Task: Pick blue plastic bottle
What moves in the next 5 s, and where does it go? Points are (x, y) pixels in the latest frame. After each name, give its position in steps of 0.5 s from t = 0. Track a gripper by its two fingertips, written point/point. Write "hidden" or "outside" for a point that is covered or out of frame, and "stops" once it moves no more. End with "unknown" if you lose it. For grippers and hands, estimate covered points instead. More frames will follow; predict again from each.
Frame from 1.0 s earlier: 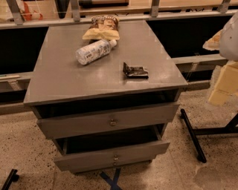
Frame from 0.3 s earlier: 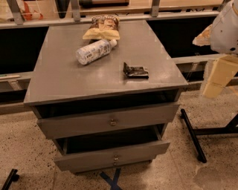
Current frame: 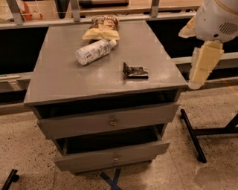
robot gripper: (194, 87)/(180, 35) (182, 72)/(168, 25) (171, 60)/(158, 18) (157, 55)/(144, 17) (144, 50)/(130, 15) (131, 52)/(116, 18) (120, 55)/(103, 22) (109, 57)/(93, 25) (100, 58)/(84, 28) (93, 60)/(77, 30) (91, 63)/(75, 33)

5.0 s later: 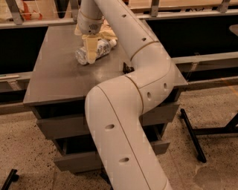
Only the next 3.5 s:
clear plastic bottle with white cap: (95, 52) (95, 52) (95, 52) (96, 50) (96, 42) (100, 29) (104, 25) (108, 26)
robot gripper: (91, 63)/(75, 33) (94, 64)/(79, 36) (94, 66)/(81, 45) (93, 62)/(84, 47) (93, 52)/(85, 40) (95, 41)/(88, 27) (99, 36)/(93, 22) (103, 35)/(98, 20)

